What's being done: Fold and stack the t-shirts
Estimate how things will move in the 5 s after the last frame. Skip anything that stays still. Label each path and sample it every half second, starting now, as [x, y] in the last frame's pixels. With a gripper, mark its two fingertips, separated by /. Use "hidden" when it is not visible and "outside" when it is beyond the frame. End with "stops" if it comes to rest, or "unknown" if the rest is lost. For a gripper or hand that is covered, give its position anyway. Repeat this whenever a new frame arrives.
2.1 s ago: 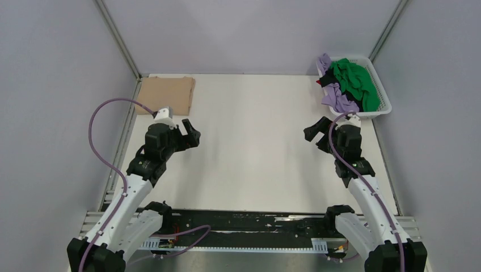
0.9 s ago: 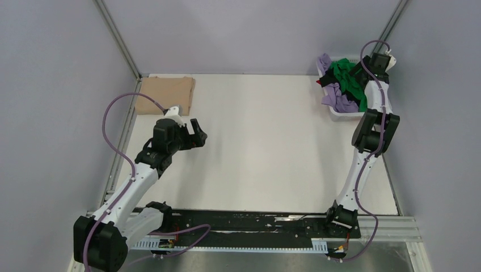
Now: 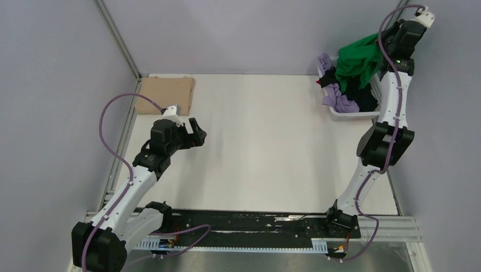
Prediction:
green t-shirt: [361, 59] [340, 57] [269, 84] [259, 149] [260, 152] [260, 152] [260, 152] [260, 152] [259, 152] [252, 114] [251, 121]
robot's left gripper: [186, 135]/[205, 133] [185, 134]/[204, 131] [182, 135]/[201, 131] [167, 148]/[186, 138] [180, 155]/[198, 146] [185, 151]/[197, 144] [198, 144]/[198, 144] [195, 140]/[195, 140] [193, 139]/[193, 139] [172, 94]/[172, 94] [124, 90]/[124, 90]
robot's right gripper: [385, 34]/[385, 34] outside [300, 26]/[300, 26] [303, 112]/[318, 122] [308, 124]/[325, 136] [302, 145]/[319, 156] [305, 146]/[323, 158] [301, 120]/[315, 127] [300, 125]/[300, 125] [318, 83]/[319, 83] [361, 72]/[362, 71]

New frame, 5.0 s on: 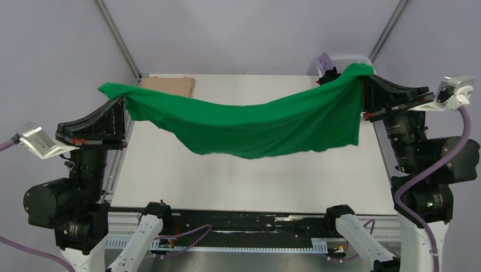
green t-shirt: [251, 122] [264, 142] [251, 141] [249, 143] [252, 142] [265, 138] [270, 138] stops
robot's left gripper: [123, 90]/[123, 90] [157, 105]/[157, 105] [160, 133]/[178, 121] [193, 125]/[209, 116] [212, 133]/[226, 126] [244, 158]/[259, 155] [225, 149]/[243, 148] [194, 195]/[212, 192] [205, 193]/[215, 191] [218, 187]/[219, 187] [215, 187]/[215, 187]
robot's right gripper: [363, 71]/[363, 71] [313, 72]/[314, 72] [285, 99]/[304, 102] [274, 145]/[292, 151] [276, 141]/[294, 150] [281, 106]/[297, 114] [297, 103]/[317, 112] [314, 131]/[332, 145] [314, 132]/[332, 145] [315, 132]/[333, 146] [320, 146]/[337, 161]

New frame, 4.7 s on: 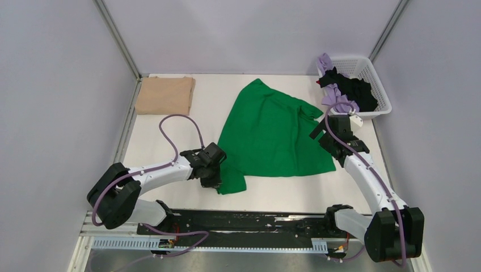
green t-shirt: [271, 137] [271, 137] [270, 137] [266, 133] [256, 114] [234, 128] [250, 158] [260, 148] [256, 154] stops
robot's left gripper: [218, 187]/[218, 187] [217, 181]/[217, 181] [216, 179]/[216, 179] [213, 167]/[213, 167] [191, 98]/[191, 98] [110, 69]/[110, 69] [121, 65]/[121, 65] [195, 71]/[195, 71] [208, 84]/[226, 84] [214, 104]/[230, 100] [218, 106]/[234, 101]
robot's right gripper: [315, 134]/[333, 149] [326, 157]/[339, 172] [322, 162]/[329, 170] [323, 157]/[323, 157] [346, 104]/[346, 104] [379, 96]/[379, 96] [373, 106]/[374, 106] [326, 112]/[327, 113] [309, 99]/[326, 110] [294, 115]/[312, 124] [292, 122]/[309, 131]

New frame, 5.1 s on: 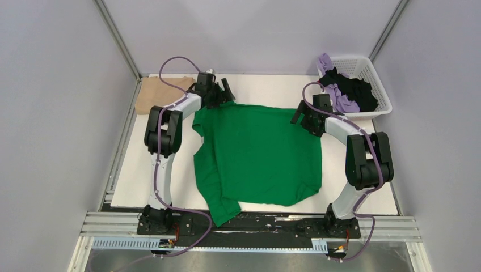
green t-shirt: [255, 156] [253, 151] [253, 150] [253, 150] [253, 150] [252, 149] [250, 148] [250, 148] [249, 147] [248, 142] [249, 142]
robot's left gripper: [220, 104]/[235, 98] [230, 97]/[242, 90] [242, 84]/[252, 77] [238, 85]/[253, 81] [213, 144]/[231, 140] [203, 160]/[219, 151] [176, 160]/[193, 148] [198, 169]/[215, 160] [196, 176]/[213, 165] [185, 164]/[203, 155] [205, 150]/[221, 143]
robot's right gripper: [292, 122]/[309, 131] [292, 123]/[310, 132] [292, 123]/[309, 132] [294, 121]/[312, 131] [291, 139]/[309, 148] [291, 144]/[309, 154] [293, 141]/[310, 152] [285, 146]/[302, 156] [286, 156]/[303, 168] [290, 148]/[307, 159] [277, 161]/[296, 168]

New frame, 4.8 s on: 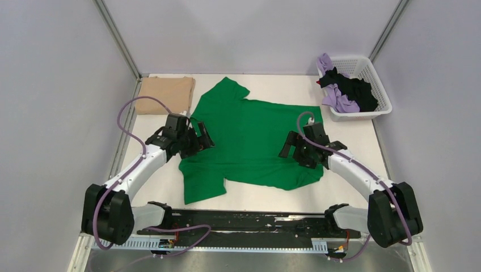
robot's left gripper: [197, 152]/[214, 145] [208, 154]/[224, 146] [205, 151]/[221, 144] [213, 126]/[229, 120] [214, 117]/[229, 110] [214, 111]/[229, 103] [211, 122]/[229, 117] [190, 179]/[212, 176] [189, 202]/[206, 197] [197, 199]/[202, 197] [202, 196]/[202, 196]
robot's right gripper: [280, 155]/[299, 163] [285, 185]/[305, 195] [287, 179]/[308, 190] [295, 128]/[313, 138] [291, 112]/[308, 120] [292, 103]/[309, 112] [292, 109]/[311, 117] [309, 125]/[328, 137] [313, 126]/[332, 140] [313, 127]/[332, 140] [316, 155]/[331, 172]

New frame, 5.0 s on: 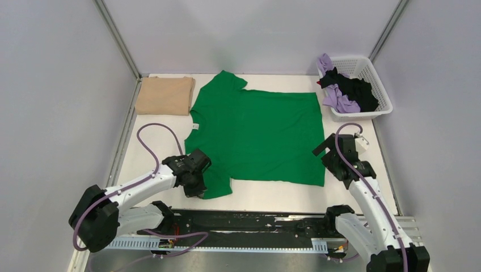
green t-shirt: [252, 136] [251, 139] [250, 141] [252, 136] [251, 129] [251, 124] [251, 122] [251, 122] [251, 123] [249, 139] [248, 158]
robot's left gripper: [202, 196]/[202, 196] [201, 205]/[201, 205] [203, 205]/[203, 205] [220, 181]/[220, 181] [219, 141]/[219, 141] [212, 119]/[212, 119] [213, 112]/[214, 112] [203, 112]/[220, 106] [215, 135]/[230, 129] [209, 157]/[226, 152] [204, 175]/[221, 169]
robot's right gripper: [316, 151]/[332, 168] [315, 172]/[324, 187] [316, 181]/[319, 187] [317, 175]/[317, 175] [314, 155]/[314, 155] [317, 146]/[318, 147] [316, 137]/[318, 139] [304, 123]/[321, 137] [282, 138]/[300, 147] [284, 155]/[302, 165] [282, 176]/[300, 188]

